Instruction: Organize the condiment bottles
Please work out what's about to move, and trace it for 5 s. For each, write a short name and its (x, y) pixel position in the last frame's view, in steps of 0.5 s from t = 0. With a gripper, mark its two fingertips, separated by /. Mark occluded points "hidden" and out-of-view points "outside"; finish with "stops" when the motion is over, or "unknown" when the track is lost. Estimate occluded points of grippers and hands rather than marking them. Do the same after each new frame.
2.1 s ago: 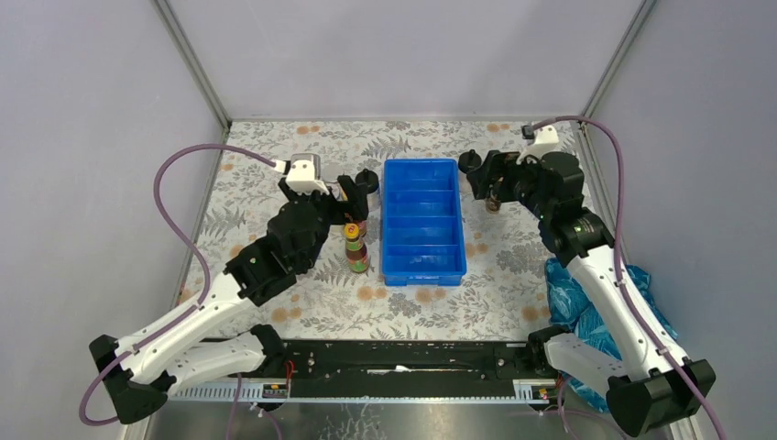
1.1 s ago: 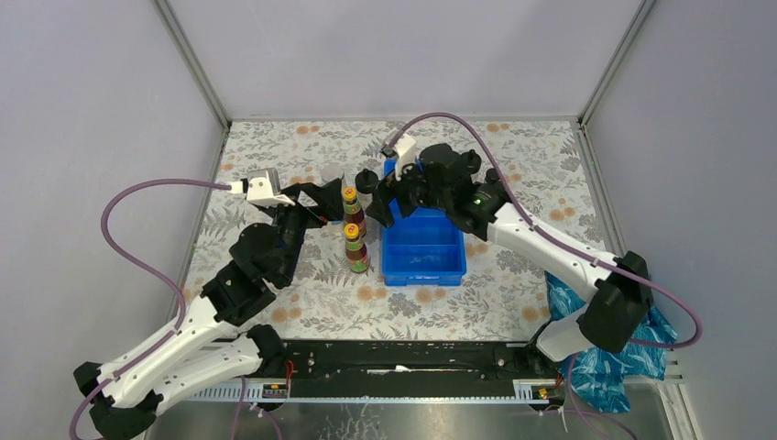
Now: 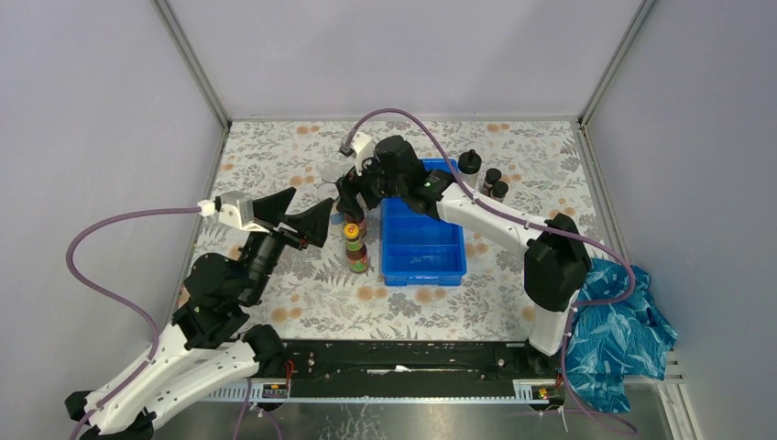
robot's right gripper: (337, 209)/(355, 187) (334, 207)/(352, 185) (333, 207)/(350, 186) (334, 210)/(350, 189) (337, 207)/(349, 191) (339, 203)/(348, 192) (340, 202)/(348, 192) (341, 200)/(349, 190) (345, 198)/(353, 189) (350, 199)/(359, 189) (353, 199)/(361, 190)

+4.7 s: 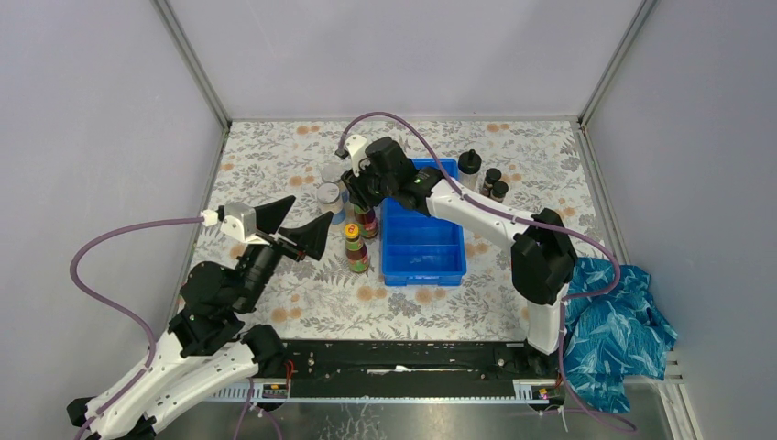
yellow-capped red sauce bottle: (364, 215) (365, 211) (365, 203) (367, 190) (383, 176) (420, 159) (435, 161) (436, 162) (438, 168) stops
robot's right gripper: (352, 199)/(360, 190) (351, 195)/(360, 186) (351, 186)/(361, 176) (354, 171)/(364, 161) (366, 158)/(377, 148) (413, 128)/(426, 122) (431, 131)/(444, 127) (435, 130)/(448, 127) (436, 142)/(448, 139) (438, 143)/(450, 140) (437, 148)/(449, 145)

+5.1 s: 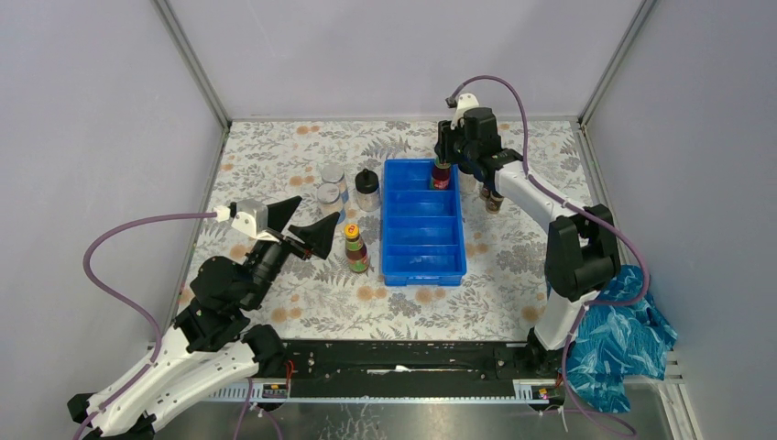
robot's left gripper: (306, 199)/(341, 214) (306, 199)/(341, 214) (306, 199)/(341, 214) (302, 202)/(336, 217) (298, 211)/(331, 228) (302, 223)/(333, 247) (303, 224)/(334, 250) (307, 225)/(337, 252) (310, 226)/(340, 253) stops
robot's right gripper: (437, 148)/(449, 145) (430, 144)/(452, 138) (426, 133)/(452, 125) (407, 142)/(435, 123) (393, 243)/(411, 214) (377, 270)/(390, 239) (360, 266)/(373, 233) (353, 251)/(368, 218) (352, 248)/(366, 217) (348, 248)/(361, 219) (343, 242)/(355, 215)

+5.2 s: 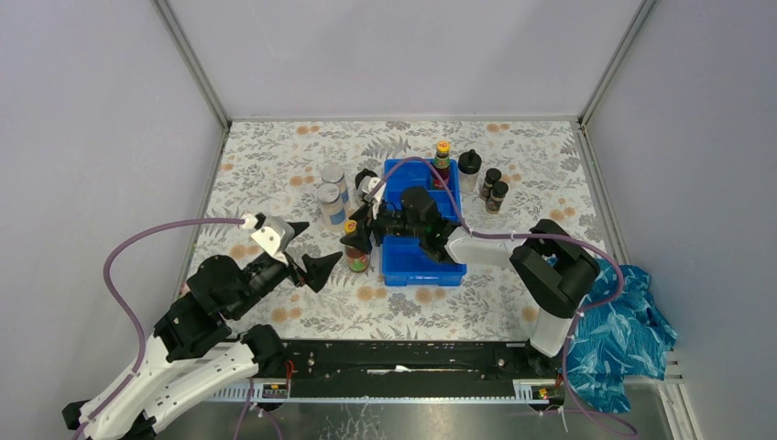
yellow-capped red sauce bottle: (356, 248) (356, 246) (360, 248) (359, 241) (359, 219) (375, 186) (399, 154) (403, 155) (404, 162) stops
robot's right gripper: (341, 239)/(349, 218) (342, 233)/(347, 222) (344, 235)/(349, 223) (344, 230)/(348, 218) (340, 209)/(346, 196) (364, 164)/(372, 153) (389, 135)/(398, 126) (394, 135)/(403, 127) (394, 145)/(403, 137) stops

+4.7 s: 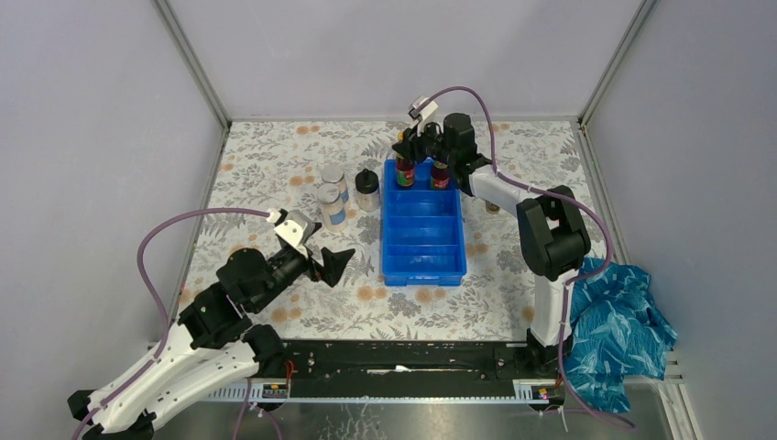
robot's left gripper: (326, 226)/(356, 250) (326, 226)/(356, 250) (326, 226)/(356, 250) (326, 227)/(357, 250) (326, 227)/(357, 251) (324, 227)/(354, 251) (323, 227)/(354, 251) (323, 227)/(354, 251) (323, 227)/(353, 251) (309, 221)/(341, 240) (303, 226)/(335, 239)
robot's right gripper: (394, 145)/(402, 137) (393, 146)/(401, 138) (393, 146)/(401, 138) (394, 147)/(402, 138) (393, 150)/(401, 141) (387, 160)/(395, 151) (390, 160)/(398, 151) (390, 159)/(408, 143) (386, 152)/(406, 134) (361, 156)/(384, 128) (348, 196)/(368, 169)

